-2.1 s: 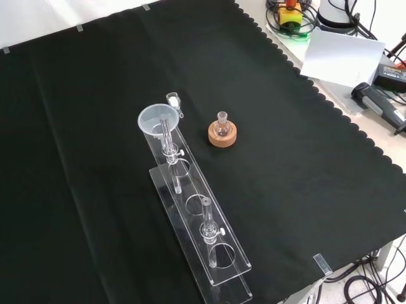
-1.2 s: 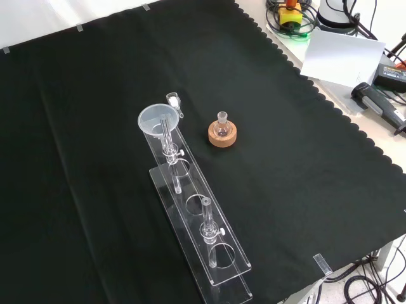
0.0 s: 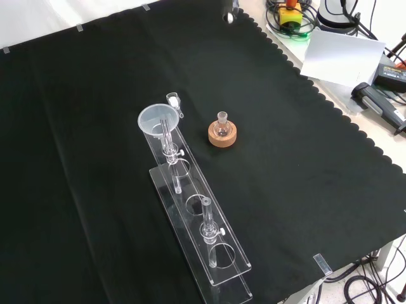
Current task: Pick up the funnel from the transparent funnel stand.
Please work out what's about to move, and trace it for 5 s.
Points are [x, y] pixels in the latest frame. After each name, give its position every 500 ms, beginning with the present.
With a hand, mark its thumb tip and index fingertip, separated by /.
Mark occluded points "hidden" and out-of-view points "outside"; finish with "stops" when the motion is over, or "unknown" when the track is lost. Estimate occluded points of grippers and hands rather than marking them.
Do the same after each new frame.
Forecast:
five-fingered robot hand: [229, 21]/[152, 0] [226, 47]/[146, 28] [219, 66]/[140, 50] [214, 78]/[136, 64] [199, 97]/[122, 82] [187, 115]/[112, 103] [194, 115]/[121, 107] [199, 118]/[127, 112] [198, 125]/[127, 120] [196, 127]/[125, 123] [194, 125]/[123, 121]

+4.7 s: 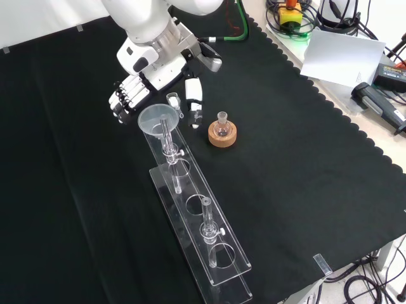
five-fingered robot hand: [195, 127]/[124, 123] [194, 124]/[122, 121] [192, 120]/[120, 118] [191, 117]/[120, 117] [190, 115]/[120, 118] [189, 117]/[119, 119] [190, 119]/[121, 122] [192, 124]/[123, 127] [194, 129]/[126, 133] [193, 128]/[126, 131] [189, 125]/[122, 126]

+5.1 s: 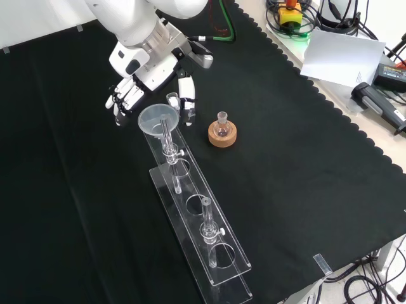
translucent plastic funnel: [159, 123] [159, 123] [159, 123] [158, 123] [156, 123] [155, 123] [155, 123] [154, 121] [153, 114] [151, 102] [149, 91]
five-fingered robot hand: [188, 125]/[121, 125] [189, 127]/[122, 128] [189, 129]/[123, 131] [188, 130]/[123, 132] [185, 130]/[122, 132] [183, 130]/[122, 132] [182, 130]/[126, 130] [180, 128]/[126, 128] [178, 121]/[124, 119] [176, 111]/[121, 107] [174, 100]/[118, 94]

